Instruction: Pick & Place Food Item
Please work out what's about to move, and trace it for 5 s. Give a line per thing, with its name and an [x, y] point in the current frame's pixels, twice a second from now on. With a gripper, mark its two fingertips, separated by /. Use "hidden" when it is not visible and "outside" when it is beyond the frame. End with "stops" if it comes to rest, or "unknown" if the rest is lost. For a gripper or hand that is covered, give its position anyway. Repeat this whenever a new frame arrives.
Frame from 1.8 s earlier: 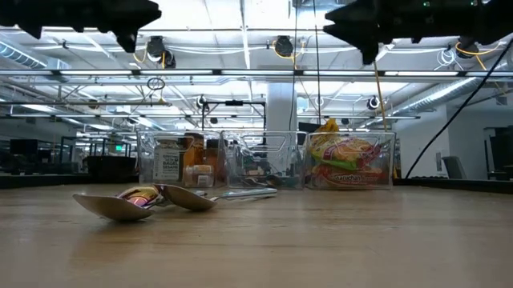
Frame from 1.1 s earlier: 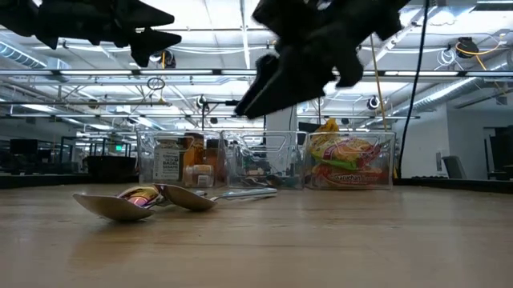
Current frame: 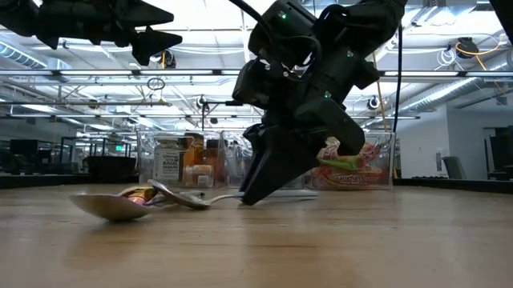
silver spoon with pale handle: [231, 195] [260, 186] [247, 83] [262, 75] [269, 94] [271, 127] [272, 131] [273, 134] [268, 170] [266, 179] [266, 179]
copper spoon with teal handle: [152, 196] [136, 194] stops
robot's left gripper: [183, 39]/[174, 18] [183, 39]/[174, 18] [183, 39]/[174, 18] [183, 39]/[174, 18] [183, 39]/[174, 18] [183, 39]/[174, 18] [183, 40]/[174, 19] [183, 40]/[174, 19] [183, 40]/[174, 19] [183, 40]/[174, 19] [186, 52]/[167, 27]
robot's right gripper: [262, 217]/[257, 213] [265, 196]/[263, 195] [237, 78]/[237, 79] [255, 70]/[255, 71] [265, 87]/[266, 87] [265, 123]/[266, 124] [268, 135]/[269, 135] [268, 136]/[270, 137] [265, 134]/[272, 138] [257, 77]/[263, 81] [259, 33]/[263, 38]

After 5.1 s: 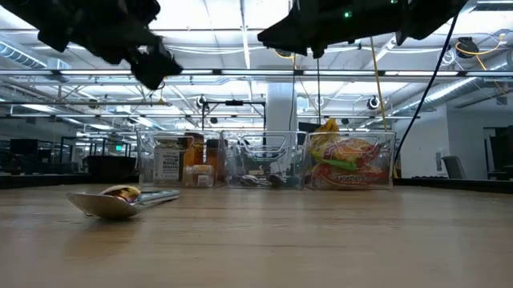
copper spoon with teal handle: [136, 194] [136, 194] [136, 194] [146, 191] [156, 188] [155, 185] [161, 173] [190, 61] [208, 19] [221, 19] [225, 22]
large silver spoon: [121, 204] [121, 204] [121, 204] [149, 204] [178, 203] [181, 203] stops
robot's left gripper: [184, 65]/[162, 38] [181, 153]/[150, 159] [171, 189]/[123, 209] [151, 203]/[123, 212] [151, 203]/[149, 204] [167, 188]/[166, 188] [174, 174]/[174, 174] [201, 37]/[201, 37] outside [228, 0]/[228, 0] outside
robot's right gripper: [259, 37]/[264, 42] [259, 40]/[264, 45] [259, 40]/[264, 45] [259, 40]/[264, 45] [259, 40]/[264, 45] [259, 40]/[264, 45] [259, 40]/[264, 45] [261, 48]/[266, 53] [269, 72]/[276, 74] [243, 49]/[250, 56] [220, 55]/[228, 62]

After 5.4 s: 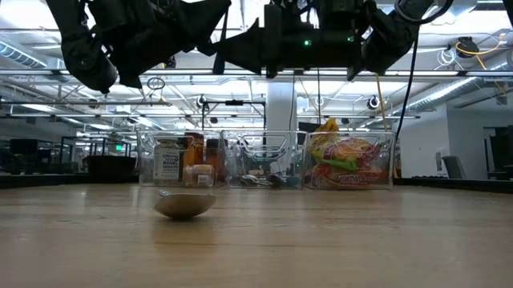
copper spoon with teal handle: [225, 22] [226, 23] [234, 31] [255, 65] [273, 127] [266, 166] [270, 178] stops
robot's left gripper: outside [229, 1]/[228, 1] [238, 12]/[231, 1] [228, 55]/[227, 45] [215, 81]/[219, 77] [216, 79]/[219, 74] [216, 79]/[219, 74] [214, 46]/[199, 34] [172, 128]/[129, 126] [182, 193]/[142, 198] [166, 215]/[145, 217]
robot's right gripper: [215, 50]/[219, 56] [216, 52]/[217, 53] [220, 57]/[220, 57] [251, 79]/[251, 79] [277, 137]/[277, 137] [276, 136]/[277, 137] [266, 120]/[271, 124] [255, 63]/[258, 69] stops

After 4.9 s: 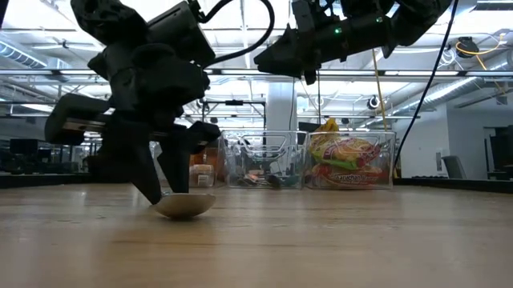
large silver spoon: [184, 204] [200, 142] [216, 80] [227, 32] [243, 31] [263, 45] [263, 45] [264, 46] [265, 53] [267, 80] [267, 122]
robot's left gripper: [171, 214]/[144, 217] [163, 212]/[159, 213] [191, 120]/[187, 120] [216, 52]/[216, 51] [233, 49]/[234, 49] [251, 58]/[252, 59] [250, 59]/[251, 60] [253, 64]/[256, 66] [256, 60]/[266, 61] [222, 15]/[224, 4] [191, 35]/[196, 24]
robot's right gripper: [255, 61]/[258, 68] [255, 63]/[259, 70] [267, 63]/[270, 69] [272, 66]/[276, 71] [260, 60]/[264, 65] [257, 38]/[264, 51] [261, 43]/[263, 47] [262, 46]/[262, 47] [262, 49]/[263, 49] [266, 63]/[267, 63] [269, 122]/[269, 122]

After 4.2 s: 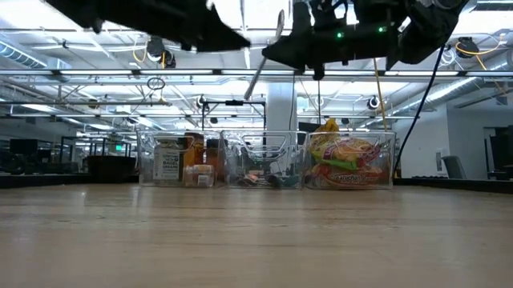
large silver spoon: [266, 55] [267, 97] [268, 139] [268, 174] stops
robot's left gripper: [245, 48]/[253, 46] [205, 14]/[207, 0] [190, 39]/[195, 28] [190, 40]/[195, 29] [186, 37]/[188, 24] [139, 43]/[128, 29] [128, 45]/[114, 28] [137, 66]/[126, 53] stops
robot's right gripper: [264, 55]/[265, 55] [269, 85]/[269, 85] [269, 139]/[270, 140] [265, 147]/[269, 149] [265, 95]/[271, 101] [337, 54]/[340, 61] [380, 48]/[380, 55] [386, 62]/[384, 68] [385, 75]/[384, 81] [386, 102]/[384, 106] [386, 101]/[384, 106]

